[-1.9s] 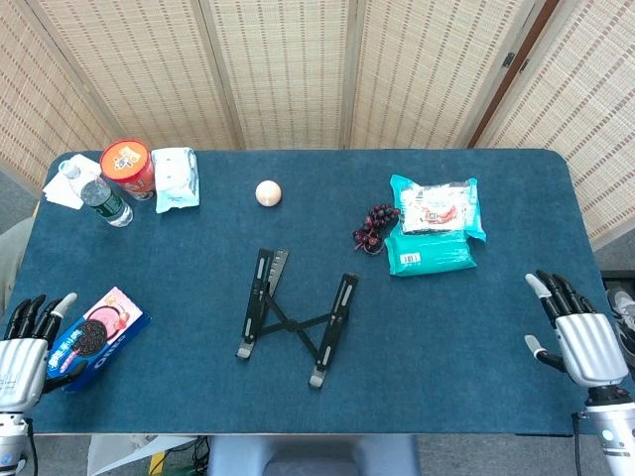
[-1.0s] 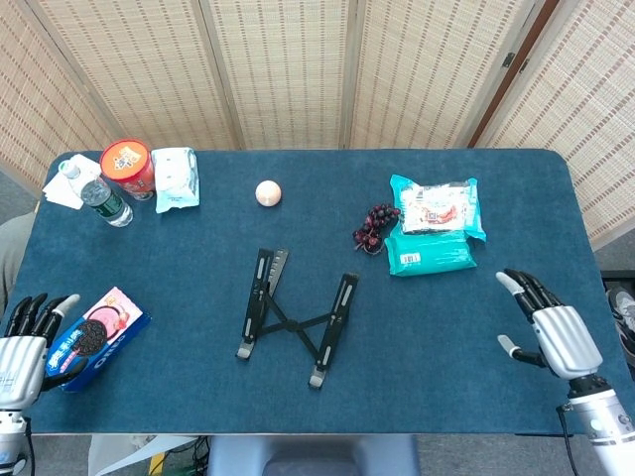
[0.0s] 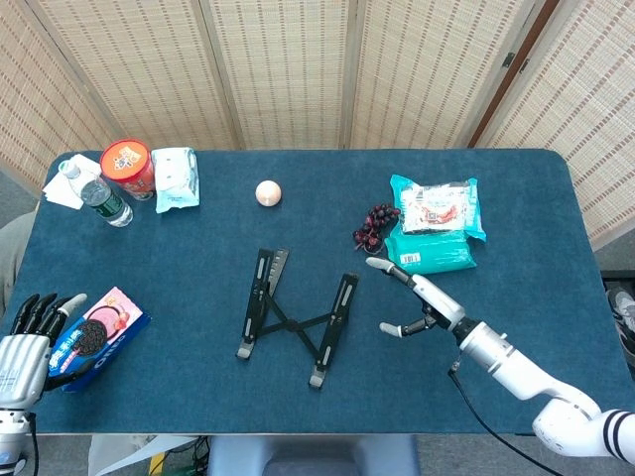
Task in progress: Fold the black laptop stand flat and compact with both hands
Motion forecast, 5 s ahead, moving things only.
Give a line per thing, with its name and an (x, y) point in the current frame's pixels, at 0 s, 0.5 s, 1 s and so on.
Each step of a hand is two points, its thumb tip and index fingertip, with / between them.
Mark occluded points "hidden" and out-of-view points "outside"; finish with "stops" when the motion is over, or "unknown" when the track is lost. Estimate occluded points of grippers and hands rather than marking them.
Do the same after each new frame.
black laptop stand: (296, 317) (296, 317) (292, 320) (287, 326) (282, 332) (280, 338) stops
right hand: (381, 325)/(366, 260) (352, 314)/(341, 252) (339, 316)/(325, 261) (339, 331)/(322, 273) (333, 351)/(310, 288) (321, 381)/(289, 313) (313, 407)/(274, 339) (318, 393)/(285, 325) (314, 390)/(284, 326) (312, 396)/(284, 331) (310, 399)/(284, 337)

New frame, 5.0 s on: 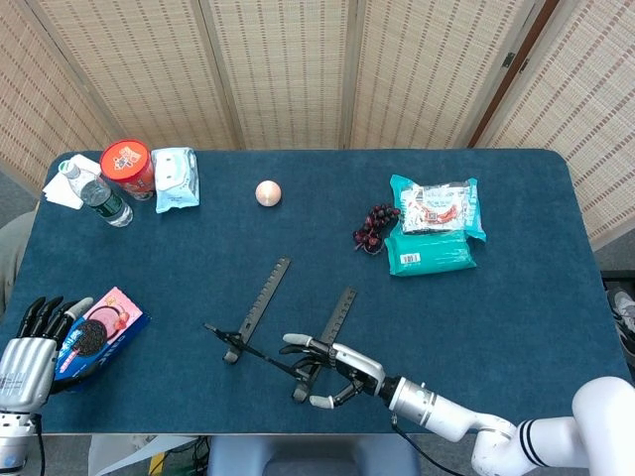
left hand: (99, 363)/(92, 299) (99, 364)/(93, 299) (100, 364)/(94, 300) (101, 364)/(95, 301) (101, 365)/(96, 301) (101, 366)/(96, 302) (122, 368)/(122, 302) (156, 365)/(165, 298) (185, 356)/(204, 296) (207, 350)/(231, 298) (217, 354)/(243, 307)
right hand: (310, 399)/(284, 337) (308, 400)/(283, 340) (309, 397)/(285, 337) (308, 395)/(286, 339) (308, 399)/(284, 346) (307, 404)/(283, 351) (324, 398)/(300, 339) (364, 381)/(340, 317) (400, 367)/(378, 301) (420, 355)/(403, 289) (427, 349)/(413, 282)

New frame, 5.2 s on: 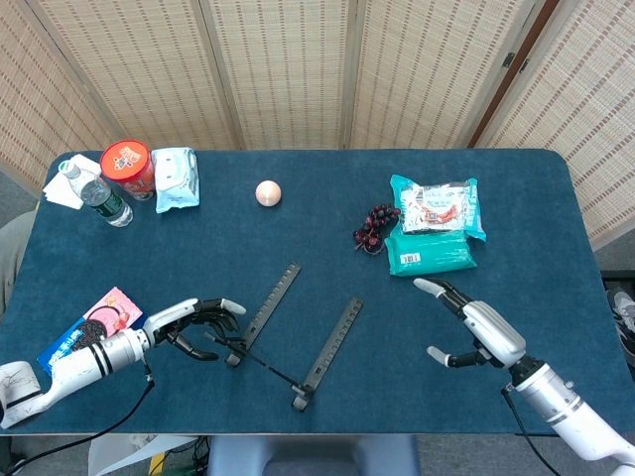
black laptop stand: (281, 348) (281, 348) (281, 348) (280, 348) (280, 348) (280, 348) (280, 348) (285, 345) (291, 338) stops
left hand: (218, 357)/(245, 311) (224, 353)/(251, 308) (228, 357)/(257, 314) (227, 355)/(255, 311) (216, 352)/(241, 302) (209, 356)/(233, 296) (222, 353)/(241, 283) (238, 335)/(257, 265) (232, 316)/(243, 245) (217, 326)/(232, 257) (202, 332)/(219, 263)
right hand: (428, 348)/(415, 281) (433, 347)/(420, 280) (436, 346)/(425, 278) (436, 348)/(424, 280) (436, 344)/(426, 274) (440, 337)/(431, 262) (443, 337)/(437, 263) (446, 340)/(440, 265) (447, 339)/(441, 265) (440, 342)/(423, 274) (413, 339)/(383, 284)

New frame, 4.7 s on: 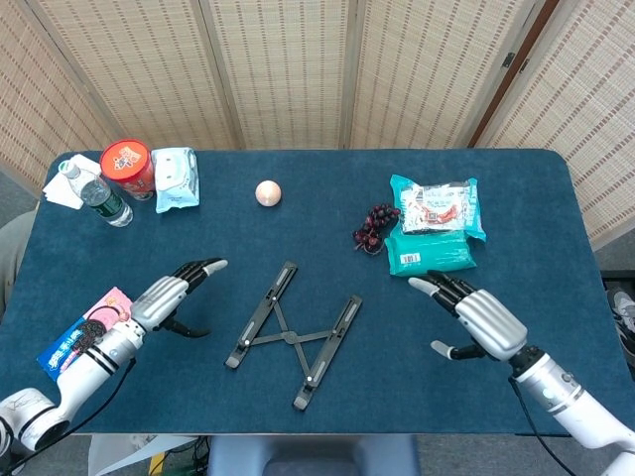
black laptop stand: (293, 336) (293, 336) (293, 336) (293, 336) (292, 335) (285, 330) (280, 327) stops
left hand: (209, 332)/(227, 263) (196, 332)/(213, 264) (186, 327)/(199, 260) (182, 329)/(196, 261) (179, 331)/(193, 262) (176, 326)/(190, 257) (177, 316)/(194, 251) (193, 310)/(216, 251) (212, 311)/(236, 254) (223, 317)/(248, 260) (230, 320)/(254, 263)
right hand: (432, 343)/(409, 281) (400, 336)/(365, 287) (382, 330)/(345, 286) (370, 325)/(333, 284) (358, 315)/(323, 274) (341, 299)/(307, 257) (335, 293)/(300, 250) (339, 314)/(297, 276) (338, 334)/(292, 301) (335, 338)/(289, 308) (333, 338)/(287, 309)

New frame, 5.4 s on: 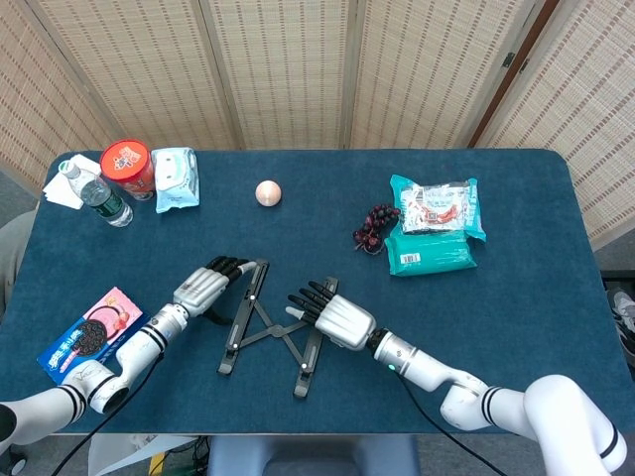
left hand: (233, 321)/(256, 264) (233, 321)/(255, 263) (233, 321)/(254, 262) (234, 322)/(253, 263) (235, 324)/(254, 265) (238, 327)/(257, 268) (240, 327)/(258, 267) (220, 308)/(234, 245) (190, 303)/(202, 237) (178, 299)/(186, 233) (169, 298)/(175, 231)
right hand: (330, 337)/(286, 308) (324, 335)/(279, 307) (318, 333)/(272, 303) (311, 330)/(266, 299) (305, 325)/(262, 294) (303, 323)/(260, 291) (303, 321)/(262, 289) (310, 318)/(266, 285) (317, 327)/(263, 299) (312, 333)/(253, 314) (303, 335)/(243, 322)

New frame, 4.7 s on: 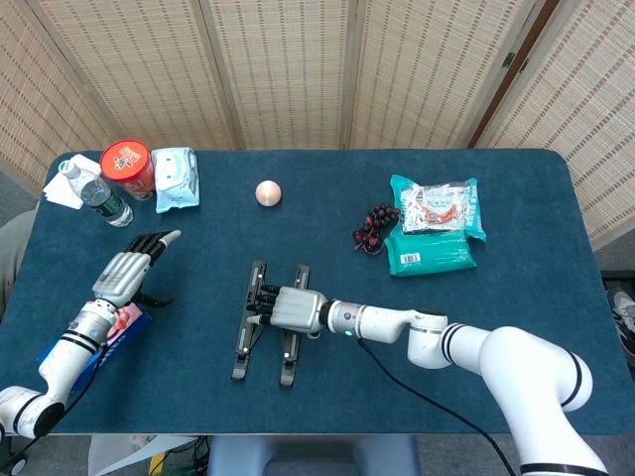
black laptop stand: (272, 321) (272, 321) (266, 320) (261, 320) (256, 319) (287, 322) stops
left hand: (173, 299)/(181, 232) (166, 297)/(171, 230) (165, 297)/(169, 229) (166, 297)/(170, 231) (165, 298)/(168, 233) (166, 299)/(170, 233) (166, 299)/(170, 232) (157, 300)/(160, 231) (135, 300)/(135, 230) (97, 313)/(89, 241) (71, 325)/(59, 253)
right hand: (308, 334)/(248, 319) (300, 336)/(239, 325) (293, 334)/(233, 323) (283, 334)/(228, 321) (274, 330)/(223, 317) (262, 322)/(221, 313) (272, 318)/(222, 305) (313, 290)/(263, 261) (393, 272)/(356, 222) (483, 289)/(468, 225) (531, 310)/(529, 243)

